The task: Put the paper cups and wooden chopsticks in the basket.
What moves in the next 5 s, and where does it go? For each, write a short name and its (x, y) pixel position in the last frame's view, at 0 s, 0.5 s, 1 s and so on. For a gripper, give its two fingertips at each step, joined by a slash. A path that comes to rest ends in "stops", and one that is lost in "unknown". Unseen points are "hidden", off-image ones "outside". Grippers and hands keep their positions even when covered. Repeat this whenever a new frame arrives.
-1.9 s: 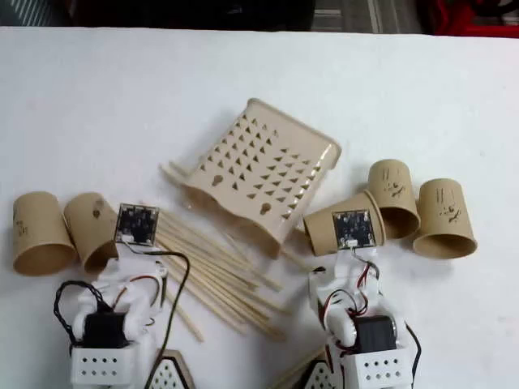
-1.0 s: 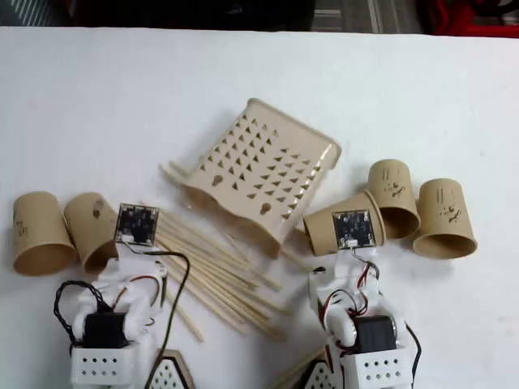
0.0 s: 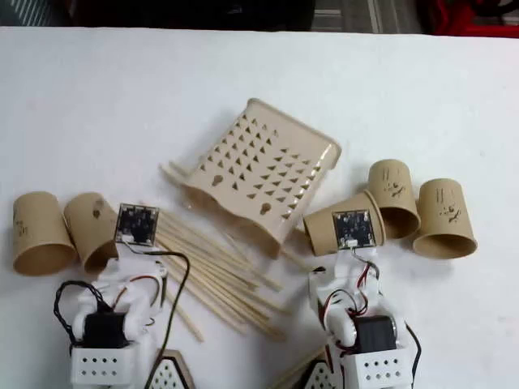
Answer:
beige plastic basket: (261, 177) (261, 177) (261, 177) (261, 177) (261, 177) (261, 177) (261, 177) (261, 177) (262, 170) (263, 161) (245, 174)
right gripper: (342, 258)/(354, 256) (342, 258)/(354, 256) (341, 254)/(352, 251) (342, 232)/(356, 227) (357, 207)/(373, 203) (357, 193)/(373, 189) (307, 209)/(323, 196) (257, 224)/(272, 203) (251, 211)/(264, 194) (257, 191)/(266, 181) (259, 155)/(268, 147)

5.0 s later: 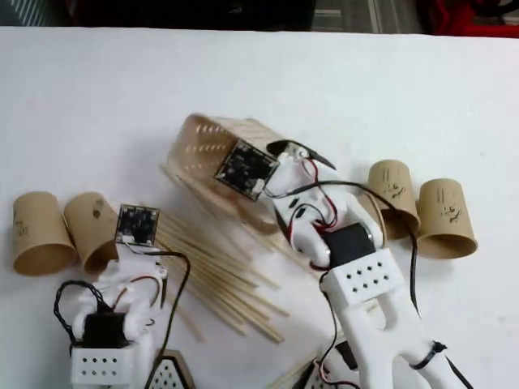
beige plastic basket: (245, 174) (277, 144) (304, 125) (313, 126) (312, 129) (309, 130) (299, 136) (288, 143) (285, 148) stops
wooden chopstick: hidden hidden (256, 198) (256, 198) (256, 198) (256, 198) (252, 201) (242, 210) stops
right gripper: (259, 155)/(268, 147) (284, 129)/(292, 121) (301, 103)/(310, 94) (302, 91)/(312, 82) (290, 105)/(300, 96) (276, 116)/(285, 107) (264, 128)/(274, 118) (251, 141)/(262, 130) (261, 149)/(278, 135) (326, 155)/(352, 138) (403, 185)/(432, 162)

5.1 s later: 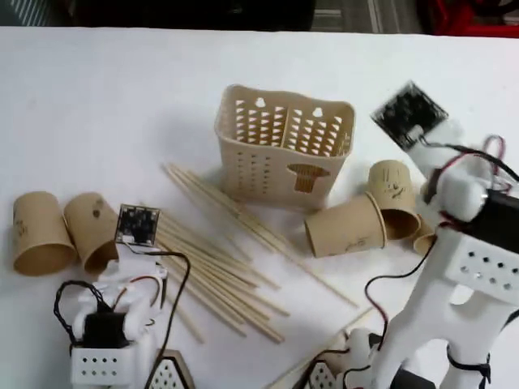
brown paper cup: (444, 220) (444, 220) (444, 220) (435, 221) (457, 218) (482, 197) (438, 149) (356, 119) (312, 112) (308, 116) (312, 122)
brown paper cup: (392, 199) (392, 199) (391, 199) (383, 194) (399, 202) (427, 206) (429, 207) (429, 207) hidden (429, 207) (429, 207)
brown paper cup: (346, 227) (346, 227) (346, 227) (341, 221) (345, 233) (347, 241) stops
right gripper: (422, 199)/(450, 173) (440, 237)/(469, 209) (440, 242)/(468, 222) (440, 237)/(460, 222) (465, 225)/(480, 214) (491, 198)/(506, 189) (458, 144)/(473, 137) (389, 100)/(403, 98) (341, 97)/(355, 94) (341, 114)/(356, 110) (375, 146)/(395, 137)

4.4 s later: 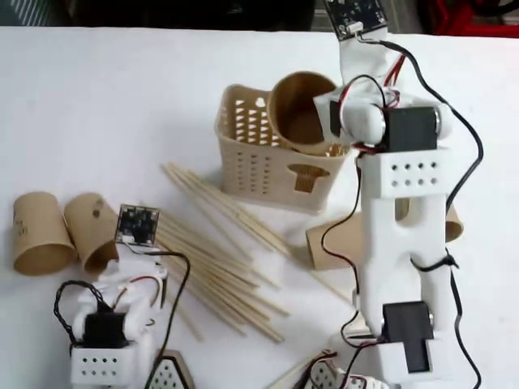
brown paper cup: (307, 114) (311, 121) (314, 127) (317, 132) stops
brown paper cup: (429, 207) (429, 207) (429, 207) (429, 207) (429, 207) (426, 207) (408, 208) (405, 209) (406, 212) stops
left gripper: (132, 254)/(143, 256) (132, 254)/(143, 256) (132, 254)/(143, 256) (132, 254)/(143, 256) (132, 254)/(143, 256) (132, 254)/(143, 256) (130, 248)/(141, 250) (127, 212)/(135, 214) (75, 217)/(95, 223) (67, 223)/(89, 228) (73, 226)/(93, 230)
right gripper: (334, 107)/(348, 105) (369, 140)/(387, 131) (403, 172)/(427, 158) (437, 206)/(464, 187) (434, 228)/(461, 209) (428, 230)/(452, 215) (423, 228)/(440, 219) (422, 227)/(436, 220) (420, 231)/(434, 224) (419, 233)/(433, 227) (418, 235)/(432, 228)

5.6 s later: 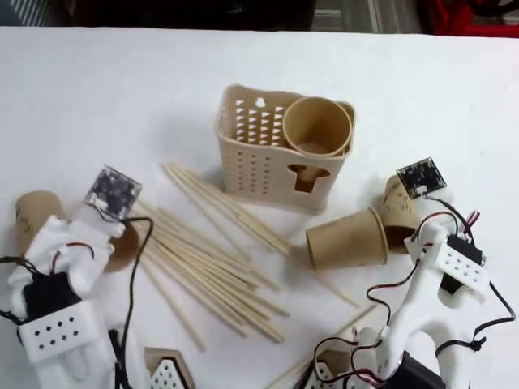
brown paper cup: (405, 215) (405, 215) (409, 216) (414, 218) (420, 221) (420, 222) (424, 227) (441, 224) (461, 202) (447, 179) (380, 167)
brown paper cup: (106, 233) (151, 198) (202, 174) (257, 157) (311, 140) (317, 126) (317, 123) (320, 124) stops
left gripper: (79, 229)/(99, 233) (114, 193)/(126, 201) (163, 167)/(172, 175) (221, 146)/(229, 153) (279, 126)/(287, 131) (287, 90)/(307, 97) (266, 66)/(304, 82) (192, 54)/(249, 79) (102, 95)/(172, 115) (47, 156)/(114, 156) (46, 200)/(104, 192)
right gripper: (416, 237)/(431, 230) (417, 237)/(432, 232) (420, 238)/(435, 234) (425, 240)/(440, 236) (430, 241)/(444, 239) (431, 242)/(445, 240) (436, 241)/(451, 240) (457, 230)/(471, 230) (486, 200)/(500, 204) (489, 175)/(503, 177) (423, 155)/(436, 153)

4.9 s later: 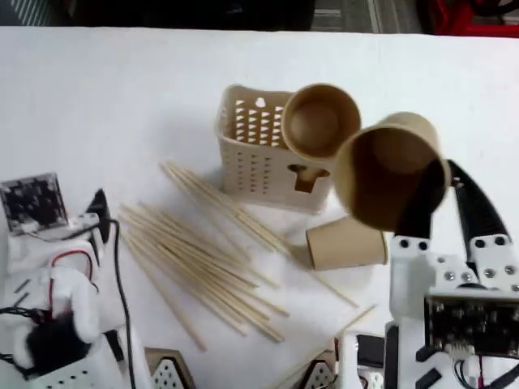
brown paper cup: (392, 171) (331, 153) (311, 122) (315, 114) (317, 119) stops
brown paper cup: (347, 241) (347, 241) (347, 241) (347, 241) (347, 241) (347, 241) (347, 241) (347, 241) (345, 242) (341, 246) (370, 247)
left gripper: (42, 197)/(101, 189) (61, 212)/(114, 203) (65, 216)/(117, 206) stops
right gripper: (436, 161)/(450, 160) (370, 131)/(382, 128) (345, 98)/(358, 97) (345, 96)/(358, 95) (352, 110)/(378, 108) (376, 150)/(411, 148) (380, 208)/(415, 205) (373, 228)/(406, 224) (367, 237)/(390, 233) (369, 240)/(384, 236) (399, 238)/(410, 233)

